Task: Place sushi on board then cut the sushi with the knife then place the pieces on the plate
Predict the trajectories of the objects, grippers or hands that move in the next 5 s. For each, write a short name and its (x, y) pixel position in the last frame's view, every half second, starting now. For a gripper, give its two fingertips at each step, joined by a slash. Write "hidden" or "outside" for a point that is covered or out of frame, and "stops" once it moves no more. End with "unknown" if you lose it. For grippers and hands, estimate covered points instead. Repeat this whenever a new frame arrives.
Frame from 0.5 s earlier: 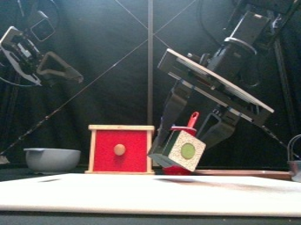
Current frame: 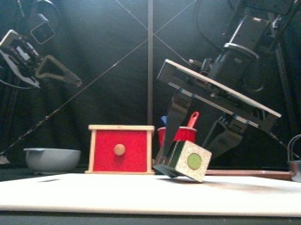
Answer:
toy sushi roll: (182, 161) (181, 163) (180, 165) stops
robot's left gripper: (72, 75)/(72, 75) (71, 76)/(71, 76) (71, 77)/(71, 77) (71, 77)/(71, 77) (71, 77)/(71, 77) (72, 78)/(72, 78) (72, 79)/(72, 79) (73, 81)/(73, 81) stops
robot's right gripper: (166, 136)/(201, 153) (163, 134)/(199, 152) (164, 117)/(194, 131) (163, 107)/(186, 121) (161, 113)/(180, 124) (167, 105)/(180, 114) (177, 90)/(186, 98) (184, 84)/(189, 88) (189, 95)/(194, 99) (188, 90)/(193, 98) (195, 87)/(200, 98)

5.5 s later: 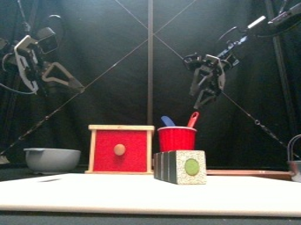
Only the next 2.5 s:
robot's right gripper: (191, 91)/(195, 104) (188, 100)/(192, 114) (189, 108)/(195, 122) (186, 108)/(191, 123) (185, 110)/(190, 126) (185, 112)/(190, 128)

